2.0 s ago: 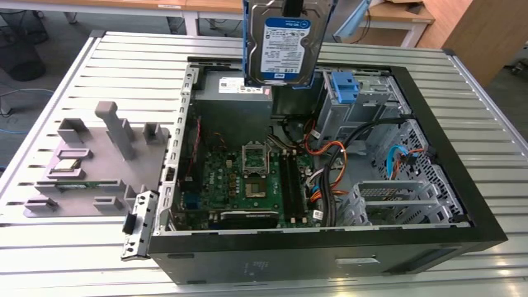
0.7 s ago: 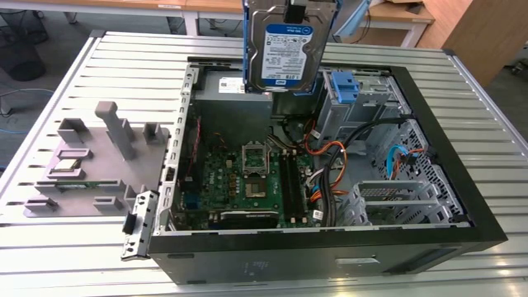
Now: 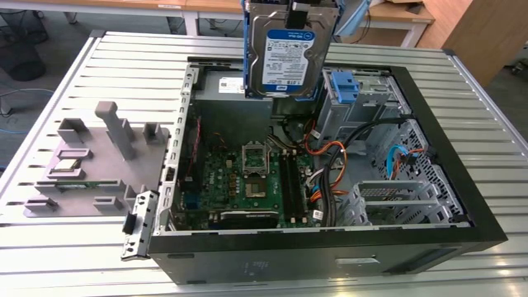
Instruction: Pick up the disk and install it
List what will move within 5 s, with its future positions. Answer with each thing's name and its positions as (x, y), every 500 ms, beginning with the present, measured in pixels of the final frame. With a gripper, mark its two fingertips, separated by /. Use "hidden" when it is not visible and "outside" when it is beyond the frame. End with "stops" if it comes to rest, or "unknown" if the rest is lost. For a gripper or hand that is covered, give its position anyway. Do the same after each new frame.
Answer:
hard disk in blue caddy: (289, 52) (290, 55) (291, 58) (292, 60) (296, 62) (302, 63) (313, 64) (323, 64) (333, 65) (341, 65) (342, 65)
gripper: (288, 16)/(290, 28) (289, 19)/(291, 31) (290, 22)/(292, 34) (291, 24)/(293, 37) (295, 25)/(297, 38) (303, 26)/(305, 39) (313, 26)/(316, 39) (324, 27)/(328, 40) (337, 28)/(341, 41) (345, 28)/(350, 41) (346, 28)/(350, 41)

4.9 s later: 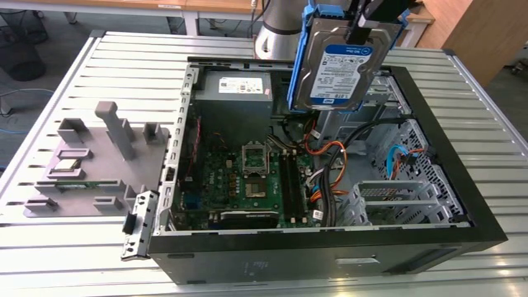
hard disk in blue caddy: (342, 65) (343, 65) (347, 66) (360, 67) (372, 68) (379, 68) (382, 69) (384, 71) (385, 74) (386, 76) (388, 79)
gripper: (346, 28)/(350, 41) (346, 28)/(351, 41) (353, 28)/(358, 41) (368, 28)/(373, 41) (380, 29)/(386, 41) (387, 29)/(394, 42) (390, 30)/(396, 43) (391, 32)/(397, 45) (393, 34)/(399, 48) (394, 37)/(401, 51) (396, 40)/(403, 54)

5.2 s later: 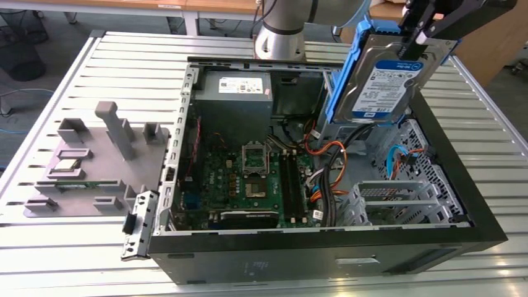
hard disk in blue caddy: (389, 80) (390, 83) (391, 86) (393, 90) (394, 93) (396, 97) (397, 101) (399, 105) (401, 110) (404, 115) (407, 120)
gripper: (397, 41)/(404, 55) (398, 44)/(405, 58) (400, 47)/(407, 61) (402, 50)/(409, 65) (404, 54)/(412, 69) (407, 58)/(414, 73) (409, 62)/(417, 78) (412, 66)/(420, 83) (415, 71)/(423, 88) (418, 75)/(426, 93) (421, 80)/(430, 99)

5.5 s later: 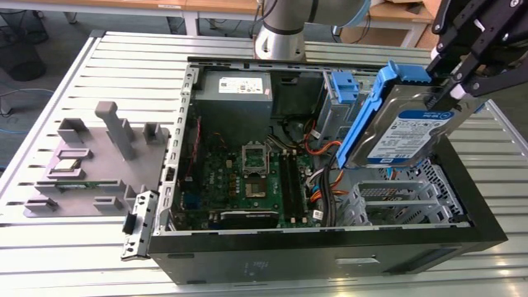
hard disk in blue caddy: (409, 125) (410, 129) (412, 132) (412, 132) (413, 132) (418, 132) (424, 133) (431, 134) (436, 136) (436, 140) (435, 144)
gripper: (424, 85)/(433, 104) (426, 89)/(436, 109) (427, 91)/(437, 110) (427, 91)/(437, 110) (428, 91)/(438, 110) (435, 91)/(445, 111) (442, 92)/(453, 111) (450, 93)/(461, 112) (456, 95)/(467, 114) (456, 101)/(467, 120) (454, 107)/(464, 126)

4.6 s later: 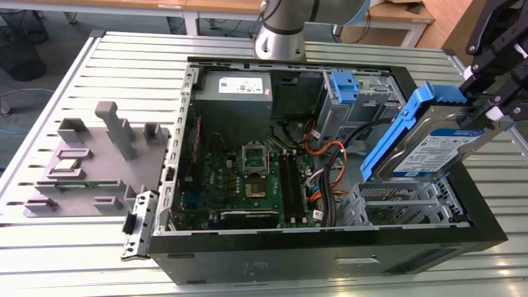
hard disk in blue caddy: (436, 141) (434, 145) (433, 148) (434, 150) (433, 153) (433, 154) stops
gripper: (455, 102)/(466, 122) (453, 107)/(464, 127) (453, 110)/(463, 130) (453, 113)/(463, 132) (453, 115)/(463, 134) (453, 118)/(463, 137) (452, 120)/(462, 139) stops

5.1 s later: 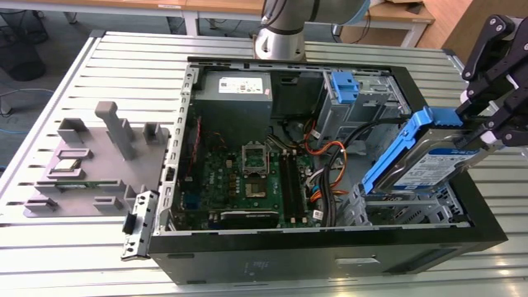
hard disk in blue caddy: (434, 158) (433, 159) (433, 159) (432, 159) (431, 160) (429, 162) (428, 164) (427, 165) (426, 166) stops
gripper: (454, 123)/(464, 142) (454, 123)/(464, 142) (453, 124)/(463, 143) (452, 124)/(462, 143) (451, 125)/(461, 145) (449, 128)/(459, 147) (448, 129)/(457, 149) (447, 131)/(456, 150) (445, 133)/(454, 152) stops

